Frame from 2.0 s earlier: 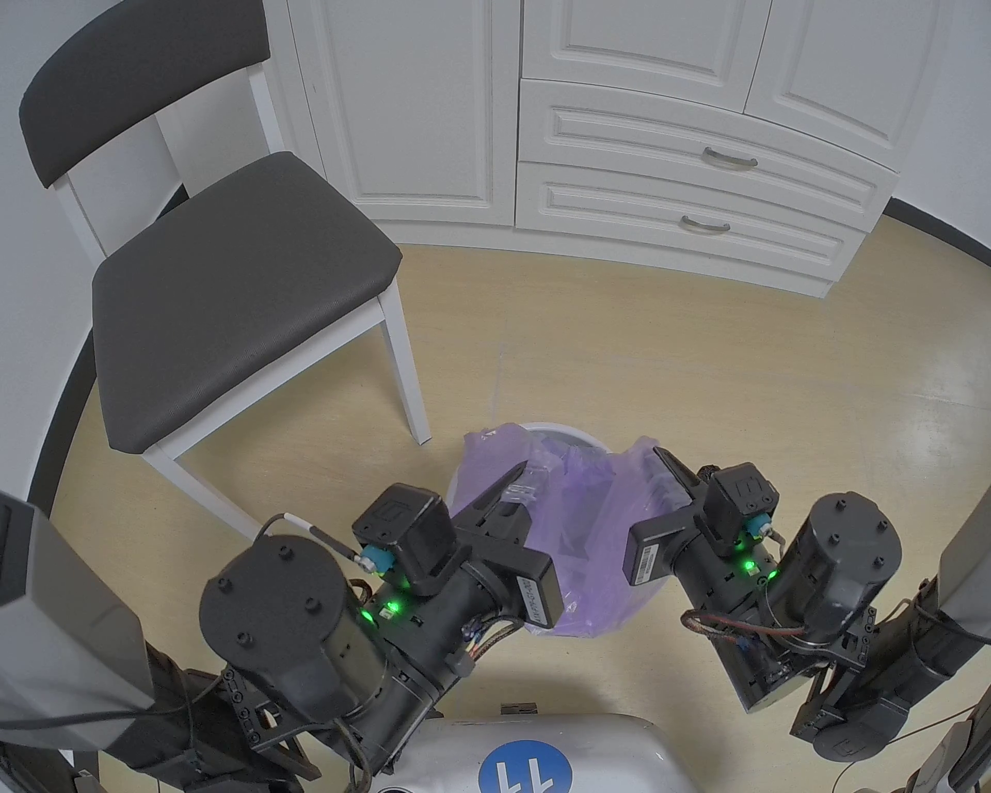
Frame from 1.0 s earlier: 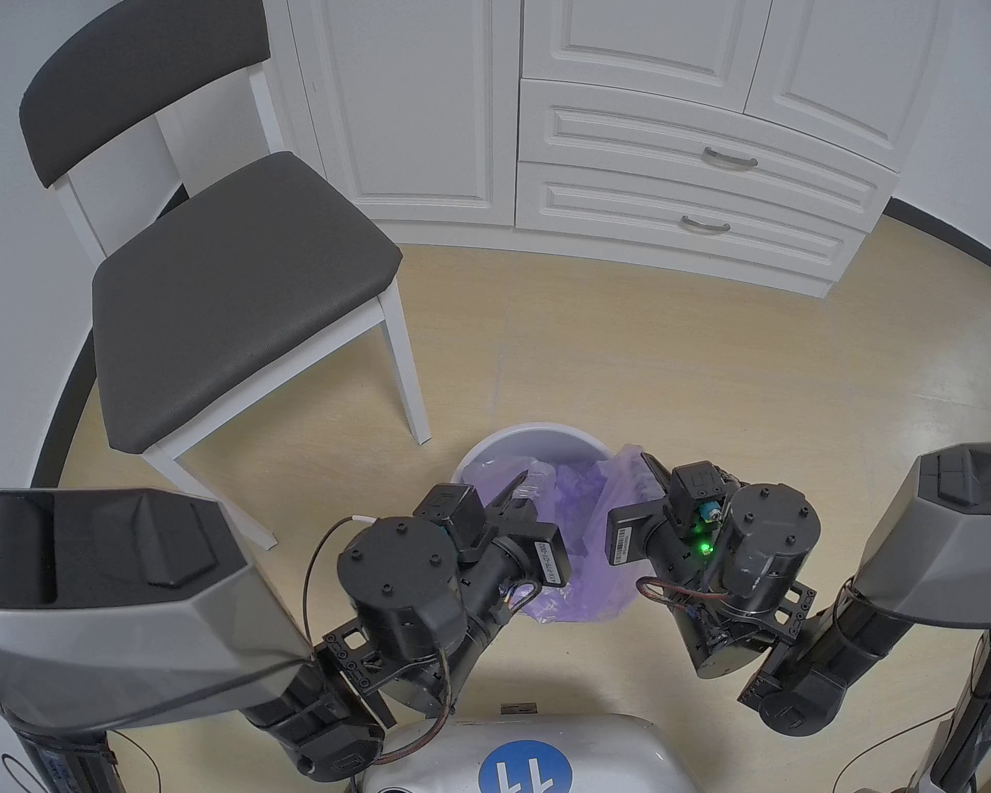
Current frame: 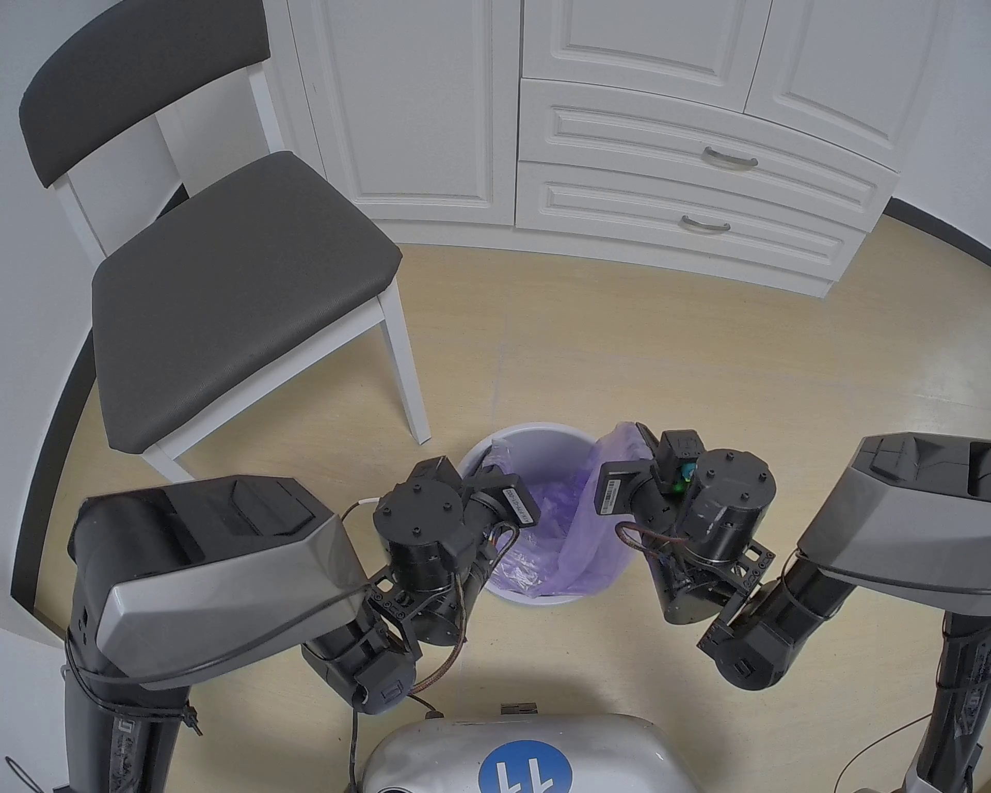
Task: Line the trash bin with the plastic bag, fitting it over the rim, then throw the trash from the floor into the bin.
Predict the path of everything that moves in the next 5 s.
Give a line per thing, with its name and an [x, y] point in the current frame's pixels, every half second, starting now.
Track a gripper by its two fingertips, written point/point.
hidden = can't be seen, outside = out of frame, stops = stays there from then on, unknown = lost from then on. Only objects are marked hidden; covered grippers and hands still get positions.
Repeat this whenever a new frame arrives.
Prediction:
purple plastic bag: [557, 517] [545, 509] [526, 514] [539, 520] [536, 520] [543, 528] [546, 548] [548, 561] [545, 559] [543, 544] [545, 536]
robot's left gripper: [494, 452]/[499, 450] [459, 425]/[463, 423] [458, 425]/[462, 423] [415, 455]/[420, 455] [364, 472]/[369, 473] [364, 479]/[368, 480] [363, 506]/[367, 508] [361, 532]/[365, 534] [365, 550]/[369, 552] [380, 497]/[384, 497] [379, 470]/[383, 470]
robot's right gripper: [633, 429]/[638, 429] [626, 412]/[630, 413] [574, 452]/[578, 453] [649, 433]/[653, 433] [700, 466]/[704, 465] [731, 498]/[735, 497] [737, 538]/[741, 536] [744, 557]/[747, 555] [726, 579]/[730, 576] [707, 521]/[710, 519] [720, 505]/[724, 504]

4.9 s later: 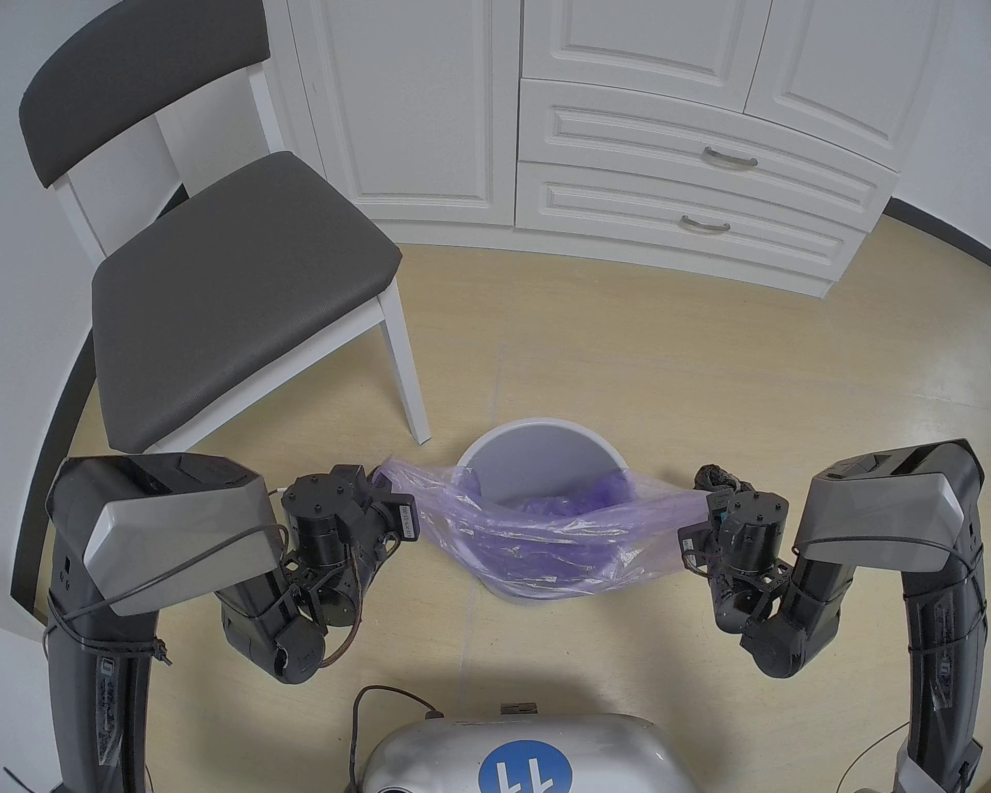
purple plastic bag: [545, 533] [547, 548] [551, 565] [555, 558] [559, 551] [556, 554] [554, 555] [554, 553] [551, 548] [550, 547] [553, 541]
robot's left gripper: [381, 471]/[386, 471] [366, 499]/[370, 500] [362, 534]/[367, 536] [381, 543]/[385, 544] [392, 521]/[396, 522] [389, 518]/[393, 519] [388, 522]/[392, 523] [393, 526]/[397, 527] [387, 512]/[391, 513] [384, 503]/[388, 503] [382, 500]/[386, 501]
robot's right gripper: [716, 502]/[720, 501] [735, 533]/[739, 531] [746, 559]/[750, 556] [732, 559]/[735, 557] [736, 539]/[740, 537] [729, 546]/[733, 545] [724, 551]/[728, 550] [717, 553]/[720, 551] [718, 550]/[721, 548] [722, 542]/[726, 540] [731, 532]/[735, 531]

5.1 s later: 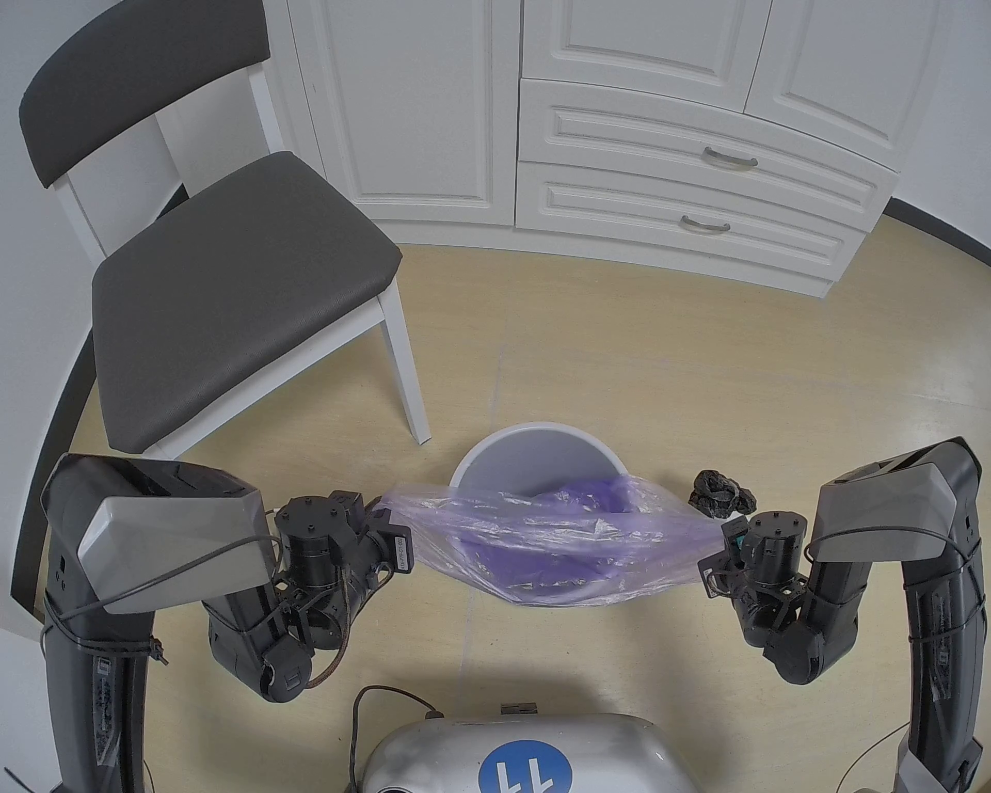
robot's left gripper: [381, 502]/[385, 503] [379, 508]/[383, 508] [391, 519]/[395, 519] [391, 517]/[395, 518] [390, 513]/[394, 514] [386, 508]/[390, 509] [386, 511]/[390, 511] [384, 511]/[388, 512] [383, 508]/[387, 509] [352, 507]/[418, 514] [341, 516]/[417, 529]
robot's right gripper: [731, 534]/[735, 532] [728, 538]/[732, 536] [722, 542]/[725, 540] [693, 556]/[740, 531] [700, 565]/[745, 541] [743, 552]/[770, 548] [754, 538]/[780, 534] [736, 481]/[794, 467] [684, 500]/[756, 459] [567, 537]/[637, 465] [574, 574]/[632, 501]

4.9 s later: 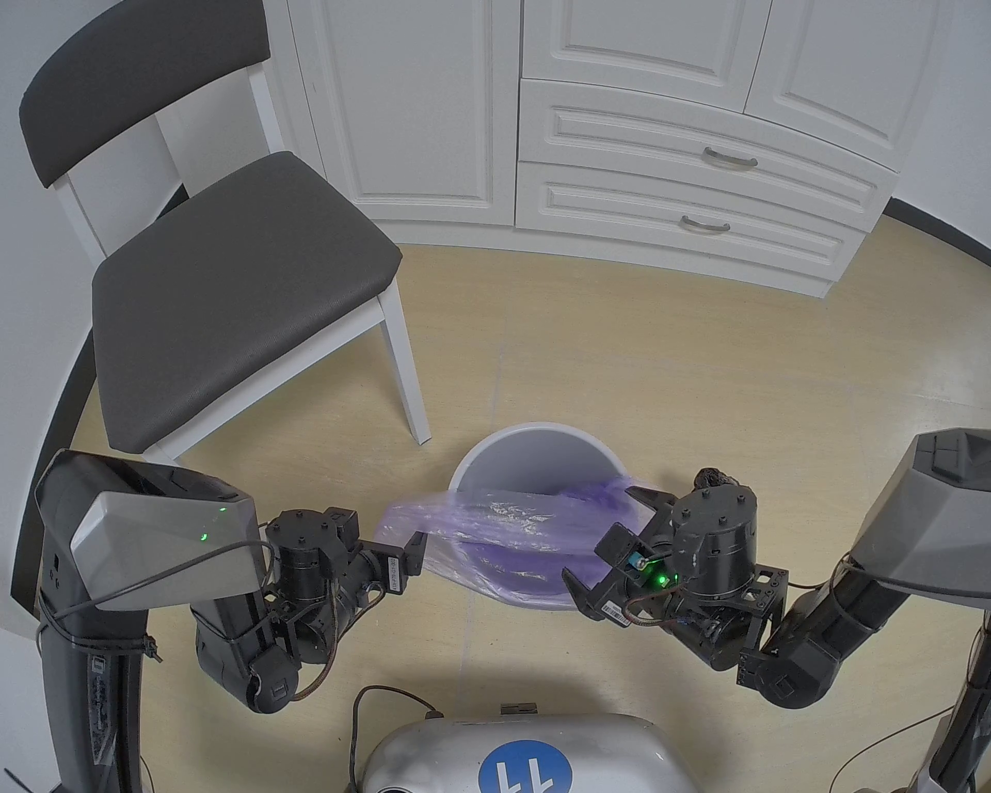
purple plastic bag: [562, 542] [562, 542] [562, 542] [557, 524] [551, 507] [547, 492] stops
robot's left gripper: [343, 516]/[419, 530] [334, 507]/[410, 519] [328, 501]/[404, 513] [328, 502]/[404, 513] [326, 493]/[402, 502] [324, 488]/[400, 496] [324, 486]/[400, 494] [322, 485]/[398, 493] [324, 486]/[400, 493] [369, 480]/[449, 490] [398, 452]/[478, 461]
robot's right gripper: [570, 570]/[629, 495] [568, 569]/[624, 502] [573, 541]/[612, 498] [590, 490]/[593, 487] [578, 429]/[581, 427] [579, 365]/[582, 364] [574, 368]/[578, 368] [520, 395]/[591, 369] [558, 465]/[633, 431] [603, 456]/[680, 461] [623, 459]/[691, 476]

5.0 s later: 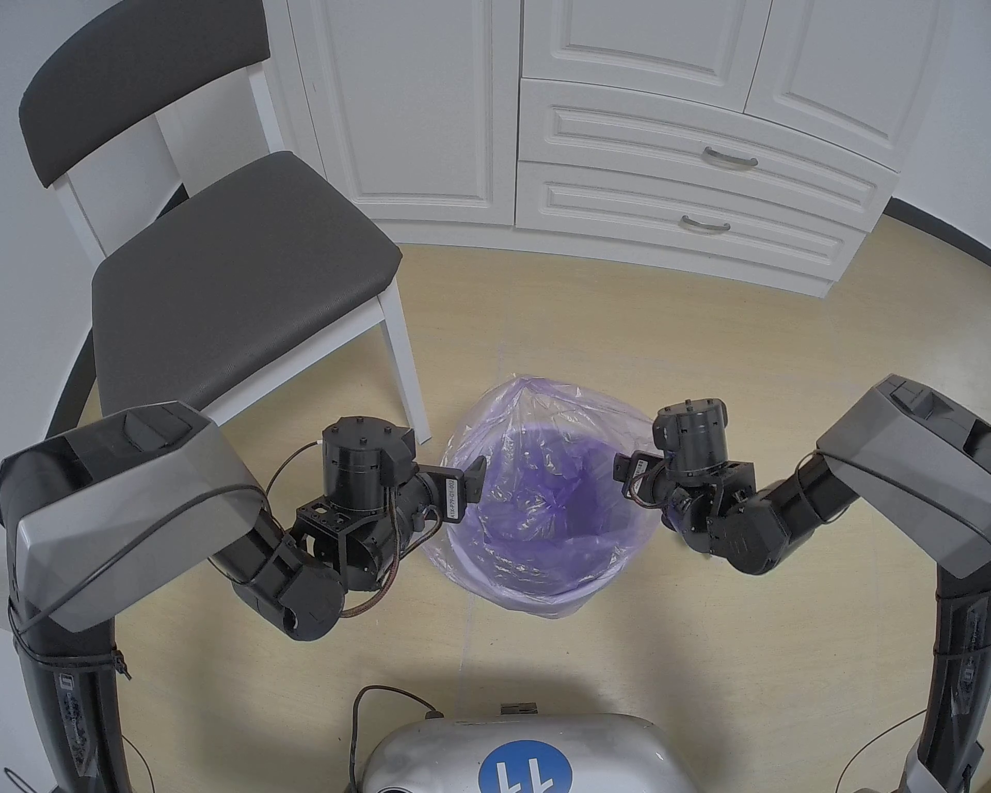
purple plastic bag: [545, 496] [543, 497] [547, 499] [546, 499] [542, 502] [542, 503] [541, 509] [542, 520] [541, 527] stops
robot's left gripper: [398, 452]/[478, 461] [379, 458]/[454, 464] [387, 459]/[463, 467] [385, 465]/[459, 472] [369, 453]/[440, 457] [370, 448]/[440, 447] [371, 455]/[439, 453] [369, 492]/[434, 493] [368, 503]/[432, 504] [365, 506]/[428, 506] [349, 490]/[415, 493]
robot's right gripper: [623, 459]/[691, 476] [635, 423]/[696, 458] [642, 420]/[700, 456] [644, 434]/[701, 468] [645, 436]/[700, 471] [643, 443]/[697, 477] [643, 455]/[695, 488] [643, 466]/[695, 498] [642, 481]/[693, 511] [645, 487]/[696, 517] [665, 476]/[724, 498]

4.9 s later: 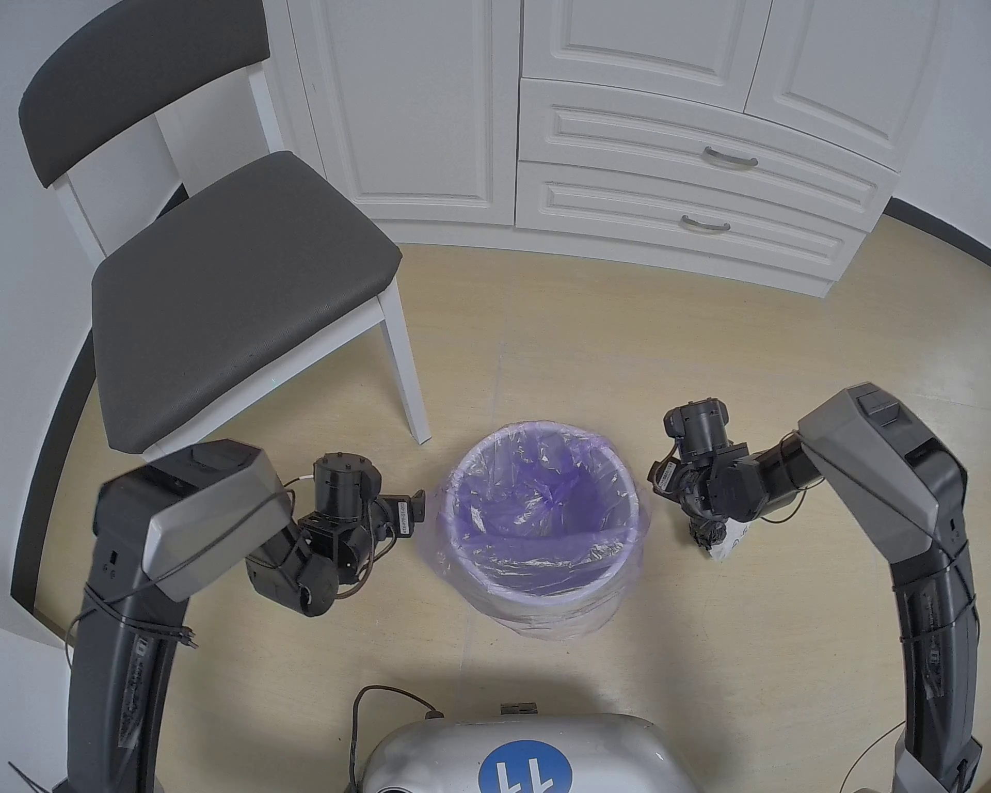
robot's left gripper: [353, 493]/[418, 494] [326, 458]/[397, 466] [312, 414]/[388, 419] [309, 401]/[386, 404] [309, 402]/[387, 406] [309, 401]/[387, 406] [310, 404]/[387, 408] [312, 406]/[389, 411] [315, 407]/[392, 413] stops
robot's right gripper: [659, 475]/[715, 501] [634, 474]/[704, 491] [532, 483]/[606, 514] [507, 501]/[575, 534] [498, 556]/[578, 574] [489, 598]/[574, 606] [537, 540]/[622, 550] [517, 596]/[601, 595] [507, 623]/[591, 619] [513, 604]/[591, 607] [491, 580]/[565, 597]

